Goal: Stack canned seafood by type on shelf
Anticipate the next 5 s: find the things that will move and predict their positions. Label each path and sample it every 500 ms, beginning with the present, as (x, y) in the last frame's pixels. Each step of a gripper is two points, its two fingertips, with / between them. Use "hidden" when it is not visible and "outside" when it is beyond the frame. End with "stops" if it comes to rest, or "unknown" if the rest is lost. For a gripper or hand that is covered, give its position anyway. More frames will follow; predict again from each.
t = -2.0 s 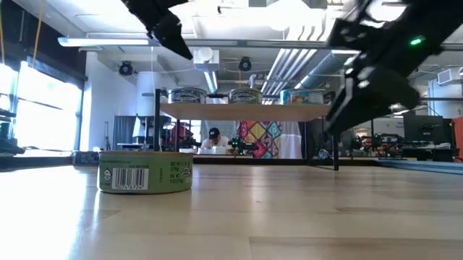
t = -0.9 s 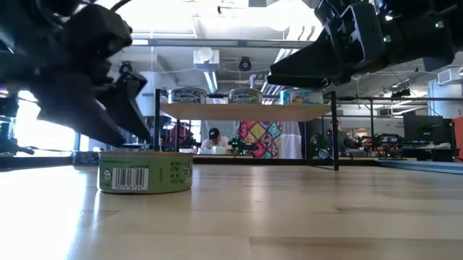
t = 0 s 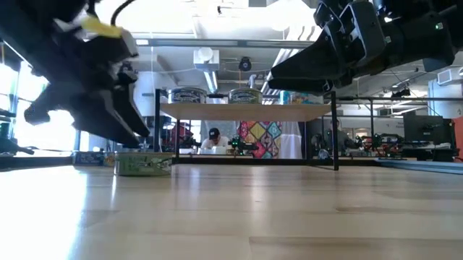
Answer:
green seafood can: (143, 164) (156, 164) (173, 150) (186, 137) (211, 136) (246, 55) (247, 67) (245, 78) (245, 81) (245, 84) (245, 84)
robot's left gripper: (148, 133)/(138, 143) (147, 163)/(145, 166) (167, 128)/(167, 128) (185, 108)/(185, 108) (193, 91)/(193, 91) (169, 93)/(169, 93) (169, 97)/(169, 97) (169, 96)/(169, 96) (169, 96)/(169, 96) (167, 96)/(167, 96) (124, 125)/(124, 125)
robot's right gripper: (271, 75)/(269, 85) (273, 79)/(269, 84) (256, 81)/(250, 74) (213, 128)/(206, 110) (211, 143)/(209, 135) (255, 38)/(257, 36) (248, 71)/(250, 65) (251, 82)/(250, 69) (250, 79)/(252, 66) (244, 60)/(247, 54) (241, 136)/(251, 134)

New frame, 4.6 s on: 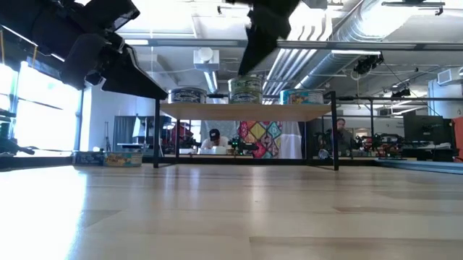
turquoise yellowfin tuna can: (122, 159) (122, 159) (122, 159) (122, 159) (147, 158) (188, 156) (229, 154) (277, 162) (326, 173) (311, 171) (283, 168)
robot's left gripper: (166, 97)/(166, 97) (111, 130)/(111, 130) (90, 148)/(95, 151) (115, 145)/(118, 151) (119, 157)/(120, 159) (112, 157)/(112, 157) (175, 101)/(175, 101) (169, 98)/(169, 98) (212, 110)/(212, 110) (231, 106)/(229, 106) (245, 98)/(241, 101)
robot's right gripper: (243, 73)/(244, 68) (258, 150)/(267, 146) (328, 147)/(329, 133) (303, 126)/(311, 115) (301, 126)/(310, 115) (297, 126)/(306, 117) (286, 117)/(295, 109) (311, 133)/(294, 125) (394, 159)/(365, 154) (347, 133)/(321, 131) (293, 162)/(292, 161)

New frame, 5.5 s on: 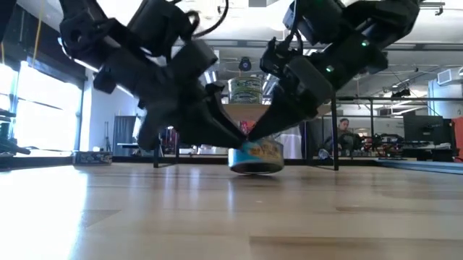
turquoise yellowfin tuna can: (256, 156) (254, 165) (255, 165) (256, 159) (259, 151) (267, 143) (278, 127) (289, 110) (299, 92) (306, 83) (305, 84)
robot's left gripper: (244, 139)/(240, 145) (245, 136)/(241, 146) (237, 156)/(233, 161) (238, 154)/(238, 154) (254, 130)/(254, 130) (258, 123)/(258, 123) (226, 105)/(224, 104) (225, 110)/(223, 110) (224, 113)/(223, 114) stops
robot's right gripper: (250, 140)/(250, 140) (244, 132)/(244, 132) (261, 62)/(261, 62) (317, 96)/(313, 97) (285, 147)/(274, 123) (275, 158)/(271, 143) (300, 84)/(299, 78) (310, 64)/(308, 57) (313, 81)/(310, 73) (316, 83)/(312, 72) (320, 68)/(317, 58)

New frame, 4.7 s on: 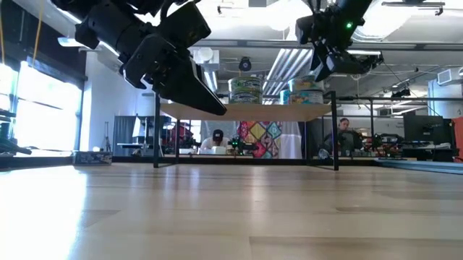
dark blue seafood can: (93, 158) (93, 158) (93, 158) (93, 158) (92, 155) (84, 147) (76, 147) (72, 147) (78, 147) (85, 145) hidden
robot's left gripper: (224, 113)/(222, 114) (189, 131)/(185, 132) (87, 140)/(88, 143) (88, 142)/(88, 142) (90, 154)/(90, 154) (81, 147)/(81, 147) (105, 102)/(107, 103) (69, 112)/(84, 117) (71, 141)/(87, 144) (75, 136)/(80, 132) outside
robot's right gripper: (317, 80)/(313, 70) (322, 60)/(319, 55) (341, 51)/(337, 49) (355, 43)/(348, 41) (355, 42)/(348, 40) (354, 42)/(347, 40) (354, 42)/(347, 40) (354, 42)/(347, 40) (352, 41)/(347, 39) (329, 54)/(322, 49) outside

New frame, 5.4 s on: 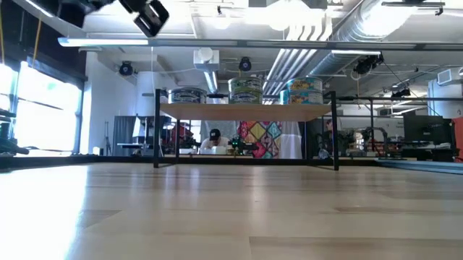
dark blue seafood can: hidden (163, 0) (182, 5) (190, 19) (192, 16) (203, 15) (205, 12) (211, 14) hidden hidden hidden
robot's left gripper: outside (182, 5)/outside (189, 19)/outside (191, 43)/(189, 24) (190, 31)/(187, 10) (198, 41)/(193, 13) (203, 37)/(196, 5) (216, 30)/outside outside outside outside
robot's right gripper: outside (205, 16)/outside (228, 15)/outside (233, 19)/outside (201, 46)/(183, 3) (200, 28)/(197, 11) (205, 28)/(202, 9) (200, 31)/(195, 12) outside outside outside

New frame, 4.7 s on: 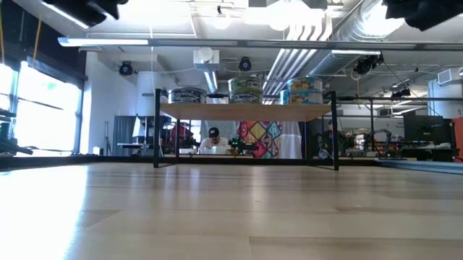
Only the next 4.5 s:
dark blue seafood can: hidden hidden hidden hidden (239, 46) (237, 83) (240, 85) (246, 74) (219, 73) (192, 72)
robot's left gripper: outside outside outside outside (229, 46)/(230, 54) (225, 73)/(225, 81) (223, 80)/(225, 90) (236, 65)/(237, 70) (180, 1)/(182, 8) (182, 55)/(182, 63)
robot's right gripper: outside outside outside outside (260, 15)/(257, 3) (231, 84)/(229, 72) (241, 71)/(242, 67) (245, 67)/(246, 63) (276, 64)/(285, 52) (279, 80)/(287, 70)

